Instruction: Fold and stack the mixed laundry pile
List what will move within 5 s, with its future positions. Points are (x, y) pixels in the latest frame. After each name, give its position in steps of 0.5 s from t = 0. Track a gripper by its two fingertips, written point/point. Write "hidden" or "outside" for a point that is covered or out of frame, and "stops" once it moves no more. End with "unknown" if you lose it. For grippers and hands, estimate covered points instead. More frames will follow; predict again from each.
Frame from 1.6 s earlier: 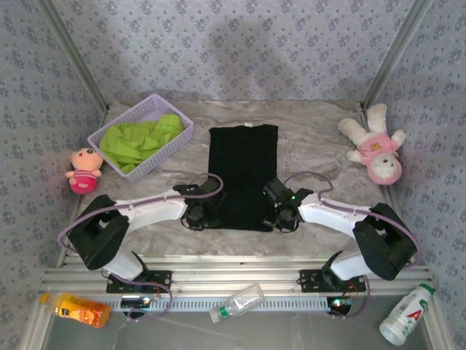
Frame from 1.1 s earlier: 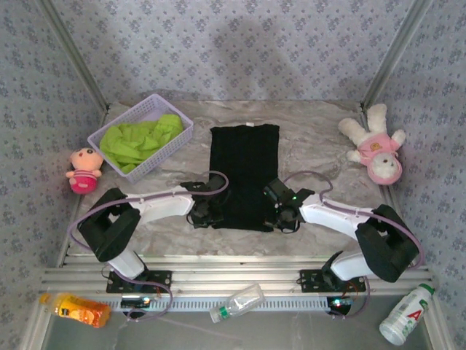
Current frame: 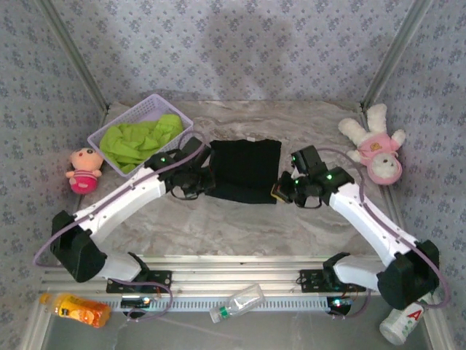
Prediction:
black shirt: (244, 171) (244, 165) (245, 161) (244, 162) (253, 182) (258, 190) stops
robot's left gripper: (209, 186)/(209, 186) (221, 142)/(224, 141) (213, 138)/(228, 132) (220, 177)/(230, 174) (217, 182)/(227, 179) (232, 174)/(245, 172) (224, 189)/(236, 190) (225, 220)/(235, 222) (229, 217)/(238, 220) (233, 199)/(249, 202) (227, 173)/(238, 173)
robot's right gripper: (274, 194)/(274, 194) (277, 147)/(280, 150) (278, 120)/(286, 131) (260, 152)/(269, 155) (264, 191)/(273, 192) (250, 196)/(262, 199) (277, 168)/(289, 171) (277, 169)/(278, 169) (275, 155)/(275, 155) (282, 164)/(291, 166) (288, 208)/(295, 210)

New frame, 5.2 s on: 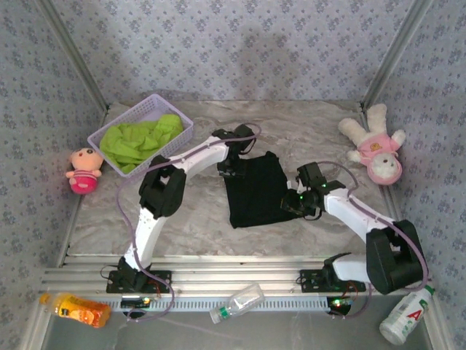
black shirt: (261, 191) (261, 191) (265, 189) (263, 189) (270, 190) (305, 195) (342, 204) (349, 206) stops
lime green shorts: (139, 141) (139, 141) (139, 141) (139, 141) (139, 141) (139, 141) (139, 141) (139, 141) (140, 139) (143, 122) (196, 114)
robot's left gripper: (229, 175)/(239, 176) (228, 178)/(238, 179) (229, 180)/(241, 181) (226, 164)/(243, 165) (192, 160)/(210, 157) (172, 157)/(189, 151) (158, 141)/(174, 134) (145, 137)/(161, 130) (135, 147)/(144, 142) (138, 110)/(138, 110) (185, 57)/(185, 57)
robot's right gripper: (285, 206)/(291, 208) (288, 202)/(289, 202) (304, 202)/(305, 202) (286, 186)/(303, 190) (244, 187)/(269, 186) (287, 188)/(311, 193) (324, 196)/(348, 202) (325, 186)/(352, 189) (300, 164)/(327, 167) (304, 148)/(329, 159) (305, 145)/(329, 157)

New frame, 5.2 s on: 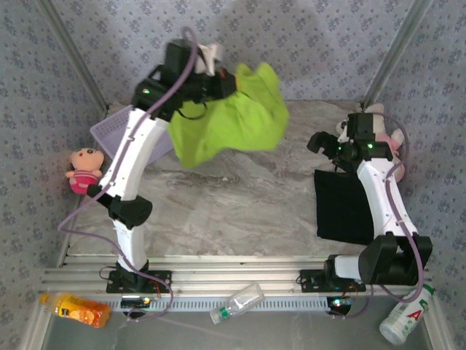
lime green shorts: (229, 116) (253, 193) (253, 193) (256, 185) (262, 174) (265, 168) (264, 166) (262, 162) (261, 159) (258, 159) (256, 159)
robot's left gripper: (235, 84)/(235, 84) (213, 176)/(237, 175) (216, 205)/(241, 210) (211, 206)/(233, 212) (222, 148)/(245, 151) (220, 157)/(244, 168) (251, 205)/(267, 225) (253, 198)/(254, 198) (247, 166)/(248, 167) (243, 168)/(245, 169) (242, 176)/(244, 177)
robot's right gripper: (313, 146)/(336, 159) (313, 159)/(333, 172) (288, 173)/(305, 182) (282, 183)/(298, 189) (260, 200)/(272, 205) (303, 164)/(314, 173) (310, 171)/(321, 182) (309, 174)/(320, 184) (270, 166)/(286, 177) (268, 175)/(289, 175) (275, 158)/(293, 157)

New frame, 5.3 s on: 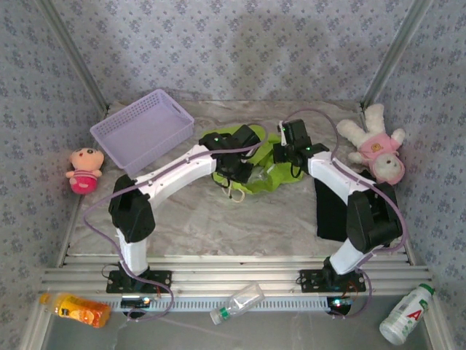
lime green shorts: (255, 159) (262, 124) (262, 155) (254, 160) (255, 160) (255, 160) (254, 157) (255, 158) (254, 157) (252, 152) (256, 148)
robot's left gripper: (240, 176)/(241, 177) (238, 98)/(242, 99) (217, 149)/(235, 155) (244, 157)/(266, 172) (251, 147)/(266, 161) (259, 152)/(260, 153) (237, 134)/(237, 134) (227, 151)/(228, 151) (220, 149)/(221, 150) (219, 119)/(219, 119) (211, 97)/(212, 97)
robot's right gripper: (281, 150)/(281, 150) (306, 83)/(307, 84) (301, 153)/(301, 153) (281, 159)/(281, 159) (279, 157)/(279, 157) (278, 156)/(291, 161) (255, 196)/(274, 200) (243, 199)/(258, 202) (255, 205)/(262, 207) (285, 155)/(286, 155) (305, 113)/(306, 113)

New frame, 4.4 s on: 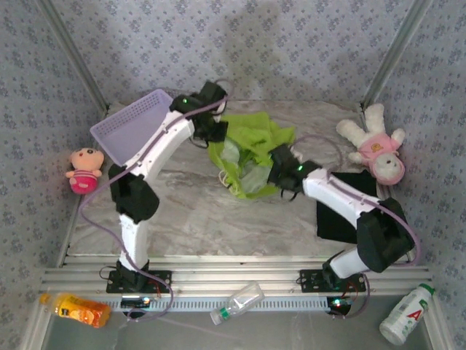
lime green shorts: (251, 152) (255, 149) (258, 134) (262, 101) (258, 136) (251, 173) (250, 180) (252, 173) (254, 167) (252, 167) (244, 170)
robot's left gripper: (216, 138)/(217, 138) (212, 87)/(212, 87) (205, 169)/(205, 169) (213, 81)/(213, 81) (202, 113)/(203, 113) (172, 184)/(195, 179) (205, 181)/(211, 181) (212, 215)/(215, 215) (253, 191)/(262, 192) (211, 166)/(214, 166) (210, 212)/(211, 212)
robot's right gripper: (279, 179)/(280, 180) (305, 96)/(305, 96) (296, 176)/(297, 176) (301, 79)/(302, 79) (312, 114)/(312, 114) (308, 191)/(323, 198) (290, 185)/(299, 190) (287, 167)/(295, 172) (284, 138)/(293, 143) (286, 187)/(296, 192) (287, 166)/(294, 170)

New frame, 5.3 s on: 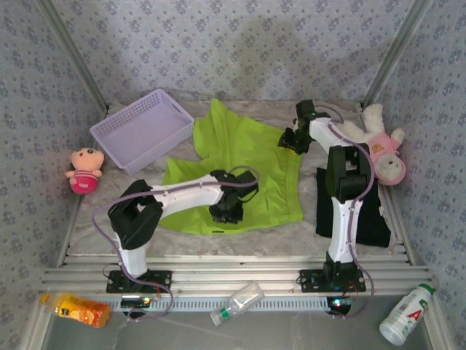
lime green shorts: (234, 175) (233, 175) (246, 181) (248, 183) (246, 184) (244, 180) (247, 182) (247, 177) (251, 159) (259, 150) (258, 149)
robot's left gripper: (226, 221)/(231, 222) (215, 162)/(221, 162) (203, 194)/(209, 194) (197, 192)/(213, 189) (185, 198)/(204, 194) (175, 235)/(192, 229) (181, 232)/(182, 232) (175, 182)/(176, 182) (208, 104)/(208, 104) (196, 110)/(219, 101) (219, 132)/(225, 131)
robot's right gripper: (281, 147)/(290, 151) (271, 185)/(279, 189) (294, 197)/(302, 202) (302, 200)/(320, 211) (306, 213)/(319, 227) (311, 214)/(313, 216) (312, 219)/(314, 221) (308, 213)/(309, 215) (314, 171)/(315, 172) (332, 127)/(336, 140) (295, 143)/(303, 152)

